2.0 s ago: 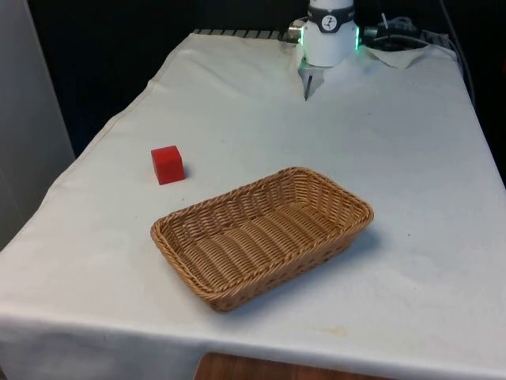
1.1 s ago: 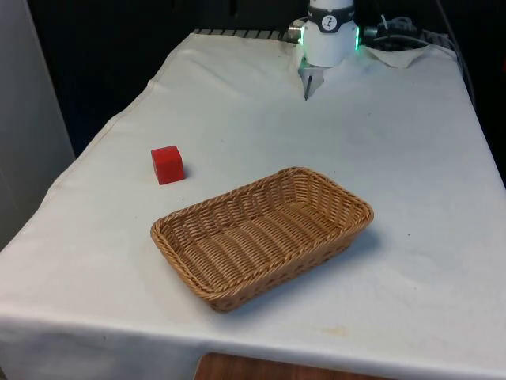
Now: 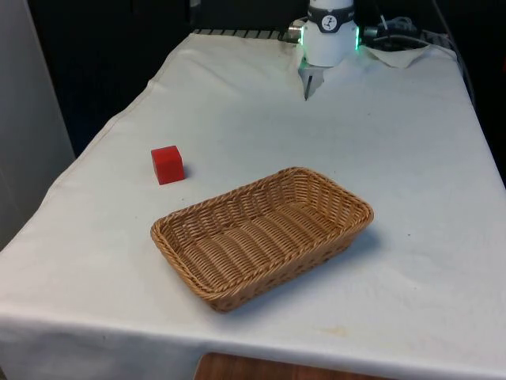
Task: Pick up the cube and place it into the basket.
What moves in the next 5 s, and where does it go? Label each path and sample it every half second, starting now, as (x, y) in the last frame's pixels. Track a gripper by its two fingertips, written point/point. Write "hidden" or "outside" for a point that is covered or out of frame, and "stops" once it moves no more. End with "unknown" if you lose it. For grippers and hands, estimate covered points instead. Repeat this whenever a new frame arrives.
black two-finger gripper: (134, 15)/(193, 25) (123, 19)/(181, 31) (114, 25)/(173, 37) (121, 36)/(176, 48) (126, 48)/(178, 58) (132, 59)/(181, 69) (135, 69)/(182, 79) (139, 76)/(182, 89) (141, 80)/(182, 95) (143, 83)/(182, 100) (146, 88)/(181, 107)

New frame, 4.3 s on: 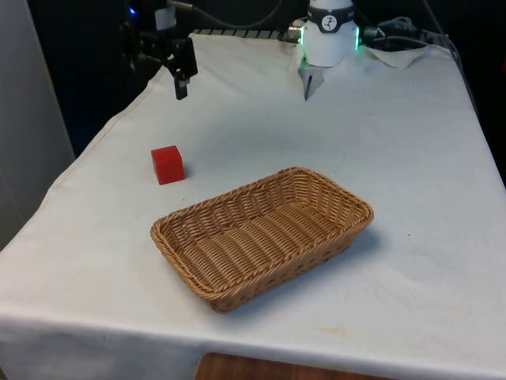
black two-finger gripper: (142, 82)/(182, 97) (145, 85)/(181, 103) (148, 94)/(181, 113) (151, 103)/(180, 123) (153, 112)/(178, 135) (154, 121)/(175, 146) (154, 129)/(170, 156) (154, 136)/(167, 163) (157, 140)/(166, 168) (159, 145)/(167, 173) (161, 148)/(166, 176)

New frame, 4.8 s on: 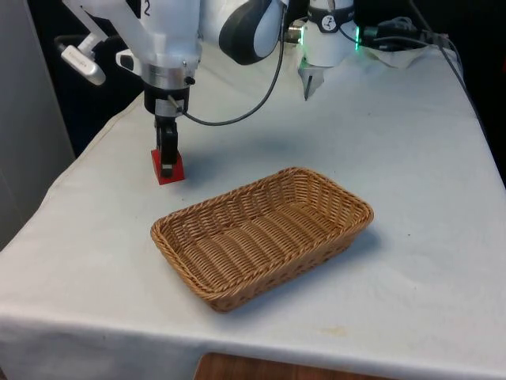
red cube: (168, 165) (168, 165) (168, 165) (168, 165) (168, 163) (164, 156) (159, 141) (154, 123) (147, 105) (143, 86) (147, 71)
black two-finger gripper: (161, 147)/(167, 176) (162, 148)/(166, 177) (163, 149)/(166, 178) (165, 152)/(168, 178) (166, 156)/(168, 177) (163, 151)/(164, 169) (158, 136)/(158, 154) (153, 118)/(154, 137) (147, 100)/(147, 118) (142, 83)/(143, 100) (145, 69)/(148, 85)

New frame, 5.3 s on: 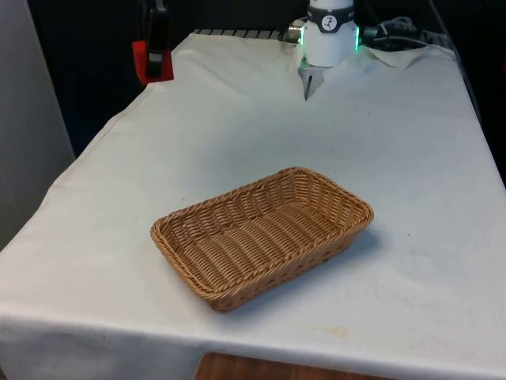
red cube: (153, 63) (166, 53) (183, 47) (197, 54) (203, 58) (204, 62) (204, 68) (205, 76) (208, 82) (216, 88) (224, 96)
black two-finger gripper: (150, 61)/(154, 76) (162, 52)/(168, 67) (178, 47)/(187, 63) (189, 55)/(201, 71) (193, 59)/(208, 75) (192, 63)/(211, 78) (191, 69)/(214, 85) (190, 76)/(216, 93) (191, 84)/(221, 100) (197, 91)/(232, 106) (204, 100)/(242, 114)

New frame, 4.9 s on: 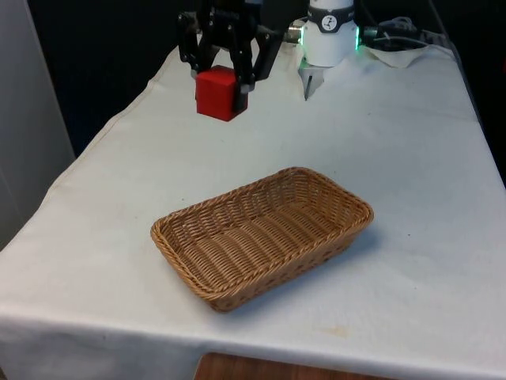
red cube: (221, 93) (235, 109) (248, 125) (257, 145) (264, 167) (272, 187) (276, 198) (278, 207) (276, 216) (275, 224) (274, 226)
black two-finger gripper: (202, 97)/(240, 111) (214, 115)/(253, 126) (227, 134)/(267, 142) (236, 155)/(277, 161) (244, 178)/(284, 181) (252, 199)/(292, 200) (257, 209)/(296, 211) (259, 219)/(298, 221) (257, 228)/(296, 229) (251, 232)/(300, 234) (243, 225)/(307, 228)

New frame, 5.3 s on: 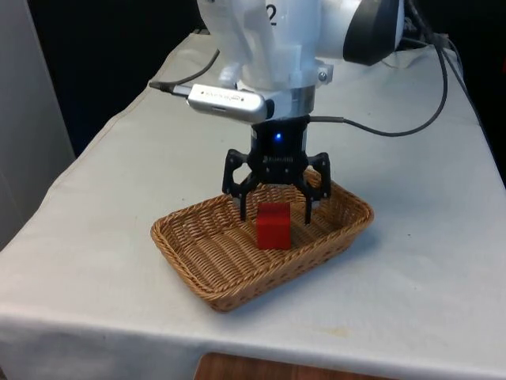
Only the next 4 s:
black two-finger gripper: (243, 220)/(308, 223) (240, 202)/(307, 205) (231, 181)/(299, 183) (227, 161)/(294, 161) (224, 138)/(291, 137) (223, 113)/(290, 110) (223, 90)/(290, 84) (224, 71)/(291, 65) (225, 63)/(292, 56)

